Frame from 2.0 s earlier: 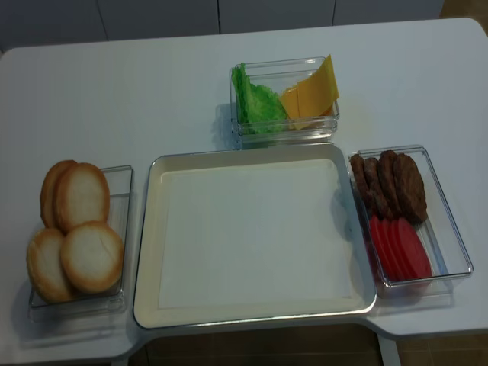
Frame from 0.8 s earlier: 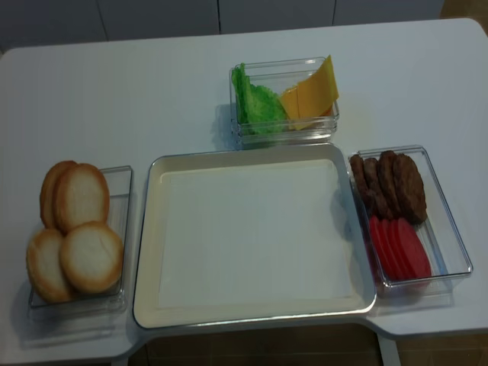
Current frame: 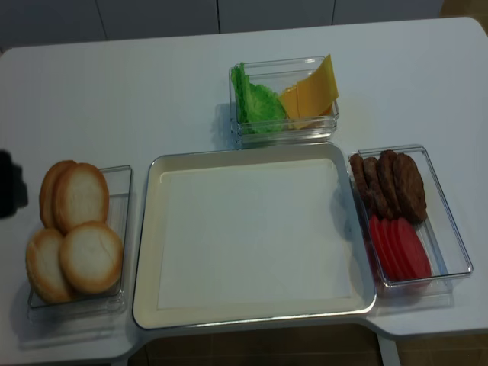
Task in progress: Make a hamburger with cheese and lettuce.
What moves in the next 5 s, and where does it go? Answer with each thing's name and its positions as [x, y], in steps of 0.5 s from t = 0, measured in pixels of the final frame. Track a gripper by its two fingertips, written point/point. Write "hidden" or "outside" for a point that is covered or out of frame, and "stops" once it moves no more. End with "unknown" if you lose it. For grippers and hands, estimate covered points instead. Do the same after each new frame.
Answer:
toasted bun slice: [61, 196] [61, 196] [61, 196] [61, 196] [61, 196] [61, 196] [63, 195] [65, 192] [64, 188] [41, 146] [61, 96]
black robot gripper: [15, 213]/[27, 204] [36, 164]/[38, 161] [48, 179]/[52, 172] [48, 183]/[53, 175] [55, 186]/[59, 178] [53, 188]/[57, 180] [54, 190]/[58, 182] [54, 188]/[58, 178] [49, 182]/[53, 171] [18, 141]/[24, 129] [32, 96]/[36, 80]

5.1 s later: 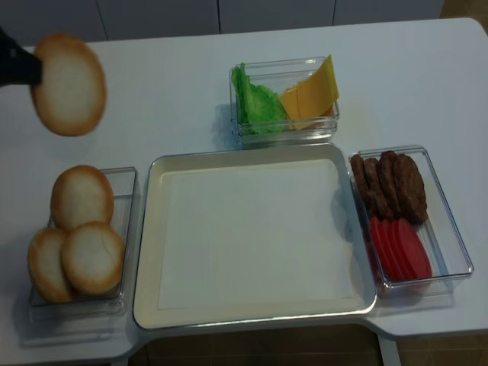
toasted bun slice: [69, 85] [194, 142] [231, 178] [257, 207] [256, 218] [255, 223] [254, 231] stops
black robot gripper: [38, 85]/[41, 68] [167, 134]/[173, 118] [207, 169]/[213, 155] [236, 198]/[241, 186] [235, 209]/[241, 197] [232, 212]/[241, 200] [223, 213]/[246, 204] [167, 188]/[198, 185] [103, 158]/[140, 160] [67, 141]/[108, 146] outside

